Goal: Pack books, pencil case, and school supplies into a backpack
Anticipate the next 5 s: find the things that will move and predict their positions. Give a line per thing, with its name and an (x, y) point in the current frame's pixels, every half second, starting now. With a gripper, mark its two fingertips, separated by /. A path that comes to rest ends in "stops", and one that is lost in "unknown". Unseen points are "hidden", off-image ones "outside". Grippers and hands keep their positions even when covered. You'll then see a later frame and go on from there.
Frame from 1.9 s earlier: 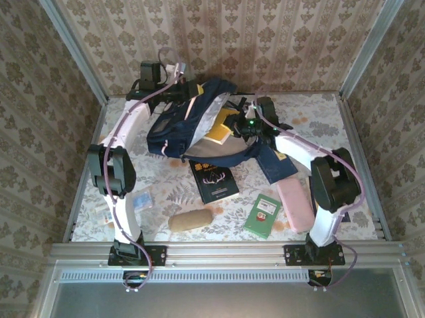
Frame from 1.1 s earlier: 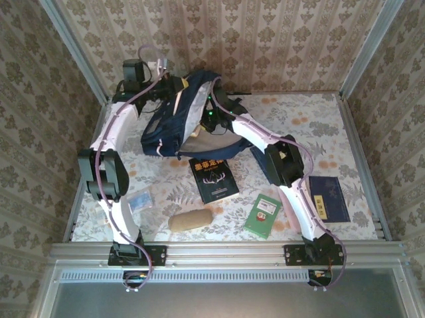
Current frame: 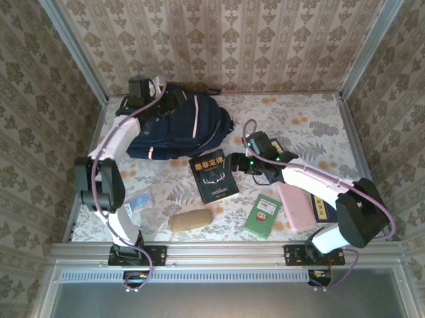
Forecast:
black book with antlers: (214, 176) (214, 176) (215, 176) (217, 175) (217, 175) (216, 177) (215, 177) (215, 177) (214, 178) (217, 176) (228, 159)
robot's left gripper: (168, 103)/(176, 98) (178, 171)/(191, 165) (185, 177)/(197, 172) (187, 175)/(198, 171) (187, 175)/(197, 171) (186, 177)/(196, 173) (180, 181)/(191, 177) (183, 184)/(193, 179) (185, 183)/(193, 178) (189, 181)/(196, 176) (188, 173)/(200, 169)
robot's right gripper: (228, 164)/(244, 165) (226, 171)/(242, 173) (222, 172)/(237, 174) (223, 172)/(235, 174) (224, 172)/(235, 174) (224, 172)/(235, 174) (224, 172)/(235, 174) (222, 173)/(232, 175) (225, 176)/(231, 177) (224, 175)/(226, 175) (235, 158)/(237, 158)

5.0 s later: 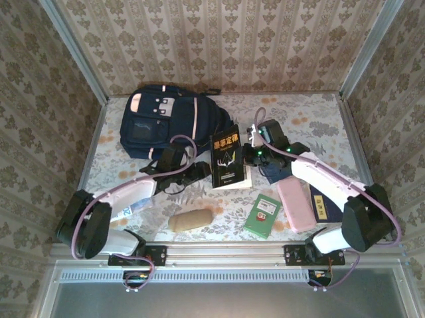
black book with antlers: (229, 158) (220, 158) (217, 158) (211, 151) (198, 132) (199, 127) (199, 126) (198, 126) (218, 130) (248, 137) (256, 149)
robot's left gripper: (188, 173)/(200, 168) (191, 158)/(200, 152) (199, 146)/(201, 145) (194, 141)/(195, 139) (176, 131)/(177, 128) (177, 126)/(178, 123) (173, 125)/(174, 123) (175, 127)/(176, 125) (179, 129)/(179, 127) (168, 111)/(179, 104) (180, 110)/(190, 107)
robot's right gripper: (235, 158)/(237, 158) (228, 159)/(229, 159) (227, 157)/(228, 158) (233, 148)/(246, 154) (226, 147)/(233, 160) (214, 144)/(219, 159) (217, 132)/(219, 138) (217, 131)/(218, 136) (218, 134)/(219, 136) (257, 143)/(259, 145) (266, 154)/(269, 155)

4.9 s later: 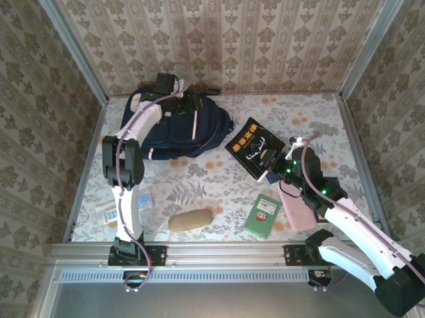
navy backpack: (174, 122) (174, 122) (180, 123) (187, 124) (198, 129) (201, 131) (203, 131) (198, 129) (183, 125) (173, 131) (171, 132)
black book with antlers: (255, 149) (262, 150) (261, 152) (258, 154) (241, 148) (221, 135) (207, 127) hidden hidden hidden hidden
robot's left gripper: (179, 109)/(190, 106) (188, 118)/(194, 116) (191, 119)/(191, 119) (183, 102)/(184, 102) (189, 100)/(189, 100) (195, 99)/(195, 99) (200, 99)/(200, 99) (187, 97)/(188, 97) (170, 99)/(170, 99) (183, 119)/(192, 116) (202, 145)/(212, 144)
robot's right gripper: (265, 153)/(267, 155) (272, 155)/(275, 156) (271, 158)/(273, 159) (270, 159)/(272, 160) (253, 148)/(255, 149) (233, 135)/(235, 136) (197, 125)/(201, 128) (205, 125)/(220, 133) (248, 126)/(265, 134) (278, 141)/(298, 151) (278, 145)/(295, 156)

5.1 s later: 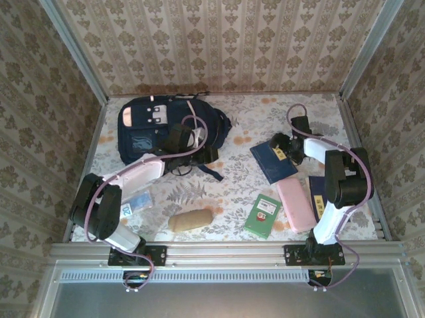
blue book with yellow label: (274, 160) (257, 165) (241, 169) (232, 170) (233, 171) (233, 171) (233, 170) (233, 170) (235, 168) (237, 155) (236, 149)
robot's left gripper: (199, 153)/(209, 152) (201, 168)/(211, 166) (203, 171)/(213, 169) (206, 171)/(214, 169) (207, 171)/(214, 169) (208, 170)/(215, 169) (208, 170)/(216, 169) (209, 170)/(216, 169) (209, 171)/(216, 169) (198, 155)/(210, 152) (207, 144)/(217, 141)
robot's right gripper: (274, 146)/(291, 156) (249, 158)/(264, 165) (241, 169)/(253, 174) (241, 169)/(249, 174) (242, 169)/(247, 172) (242, 169)/(248, 173) (237, 164)/(244, 169) (234, 163)/(241, 169) (240, 173)/(241, 173) (243, 159)/(244, 160) (238, 155)/(239, 155)

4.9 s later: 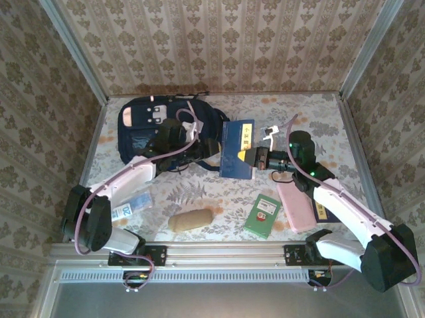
blue book with yellow label: (238, 149) (230, 150) (229, 149) (222, 133) (219, 123) (221, 123) (242, 130) (258, 152) (263, 156) (265, 158) (266, 159)
robot's left gripper: (204, 148)/(215, 144) (215, 137)/(222, 136) (219, 137)/(220, 136) (199, 121)/(200, 120) (202, 117)/(202, 116) (203, 119)/(203, 118) (186, 132)/(190, 124) (170, 116)/(181, 110) (176, 120)/(185, 116) (187, 120)/(193, 118) (193, 119)/(193, 119)
robot's right gripper: (239, 155)/(240, 155) (236, 156)/(237, 156) (238, 153)/(245, 154) (242, 144)/(251, 155) (235, 134)/(237, 146) (234, 130)/(234, 132) (256, 141)/(257, 142) (266, 158)/(268, 159) (274, 160)/(275, 161) (274, 163)/(275, 164) (275, 163)/(276, 164)

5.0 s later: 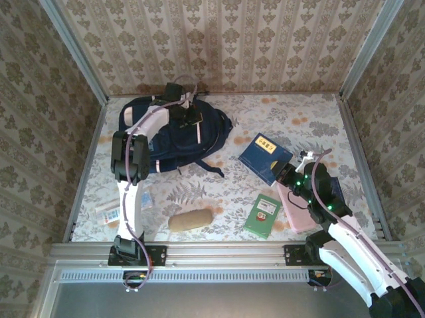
navy backpack: (172, 132) (187, 133) (203, 137) (205, 136) (202, 135) (199, 134) (196, 143) stops
blue book with yellow label: (266, 159) (266, 151) (242, 147) (216, 139) hidden hidden hidden hidden hidden hidden hidden
robot's left gripper: (191, 121)/(191, 121) (189, 113)/(190, 113) (192, 110)/(192, 110) (199, 104)/(199, 104) (194, 101)/(194, 101) (188, 99)/(188, 99) (190, 108)/(195, 105) (195, 120)/(204, 117) (194, 125)/(203, 122) stops
robot's right gripper: (274, 164)/(275, 165) (275, 156)/(277, 157) (258, 152)/(259, 153) (230, 142)/(231, 143) (198, 136)/(209, 141) (216, 131)/(229, 134) (280, 147)/(298, 155) (306, 166)/(325, 178) (308, 177)/(322, 190) (311, 179)/(321, 188) (307, 174)/(313, 180)

